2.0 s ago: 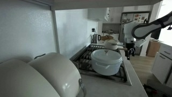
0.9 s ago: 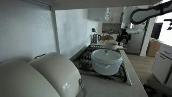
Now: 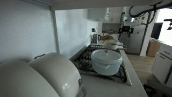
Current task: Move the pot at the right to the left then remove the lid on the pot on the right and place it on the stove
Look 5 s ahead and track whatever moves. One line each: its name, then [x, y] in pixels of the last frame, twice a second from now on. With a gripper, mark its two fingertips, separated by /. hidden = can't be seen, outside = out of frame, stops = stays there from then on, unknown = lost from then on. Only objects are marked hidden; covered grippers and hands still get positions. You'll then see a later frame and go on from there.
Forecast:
cream saucepan with steel handle: [112, 45] [112, 45] [112, 45] [112, 45] [112, 45] [112, 45] [111, 45] [111, 45] [111, 45] [110, 45] [107, 46]
cream lid with steel handle: [112, 41] [112, 41] [112, 41] [112, 41] [112, 41] [112, 41] [111, 41] [111, 41] [111, 41] [110, 41] [107, 41]
gripper: [128, 37]/[120, 37] [125, 38]/[118, 38] [122, 41]/[116, 41] [123, 41]/[118, 42] [123, 43]/[118, 43] [121, 44]/[116, 45] [119, 46]/[116, 46] [118, 46]/[117, 46] [119, 46]/[117, 46] [118, 45]/[117, 46] [116, 45]/[115, 46]

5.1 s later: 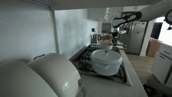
cream saucepan with steel handle: [106, 46] [105, 46] [105, 46] [105, 47] [105, 47] [105, 48] [104, 48] stops
cream lid with steel handle: [106, 41] [105, 42] [105, 42] [105, 43] [105, 44] [105, 44] stops
gripper: [116, 45]/[115, 46] [115, 46]/[115, 46] [115, 46]/[115, 46] [116, 46]/[116, 47] [117, 47]/[117, 48] [117, 48]/[118, 48] [117, 48]/[118, 49] [117, 49]/[118, 49] [117, 49]/[117, 50] [115, 48]/[117, 50] [115, 46]/[116, 48]

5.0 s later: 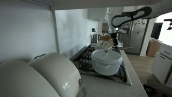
gripper: [115, 46]/[116, 48] [114, 43]/[115, 46] [114, 39]/[114, 41] [114, 36]/[114, 37] [114, 36]/[114, 37] [112, 38]/[113, 39] [110, 38]/[112, 40] [108, 38]/[113, 38] [106, 39]/[111, 39] [103, 40]/[108, 40] [102, 40]/[108, 40]

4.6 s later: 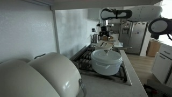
cream lid with steel handle: [104, 45] [104, 45] [104, 45] [104, 45] [104, 45] [104, 45] [104, 45] [103, 44] [102, 42] [105, 40] [109, 38]
gripper: [102, 40]/[108, 40] [102, 40]/[108, 41] [101, 42]/[107, 42] [102, 43]/[108, 43] [102, 44]/[107, 44] [104, 44]/[105, 44] [104, 44]/[105, 44] [102, 43]/[104, 43] [101, 40]/[102, 41] [104, 38]/[105, 38] [108, 36]/[109, 37]

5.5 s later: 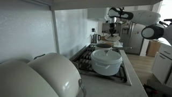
cream lid with steel handle: [112, 38] [115, 39] [114, 42] [113, 44] [113, 46] [113, 47] [113, 48] [113, 48] stops
gripper: [112, 37]/[113, 37] [115, 38]/[116, 38] [115, 41]/[116, 41] [113, 43]/[114, 43] [113, 45]/[114, 45] [113, 46]/[114, 46] [113, 47]/[114, 47] [113, 47]/[114, 47] stops

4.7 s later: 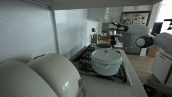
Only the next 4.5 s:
gripper: [113, 48]/[114, 48] [113, 48]/[114, 48] [113, 48]/[114, 48] [113, 48]/[114, 48] [113, 49]/[114, 49] [112, 48]/[114, 48] [111, 46]/[115, 46] [111, 43]/[114, 44] [110, 40]/[113, 41] [109, 35]/[113, 37]

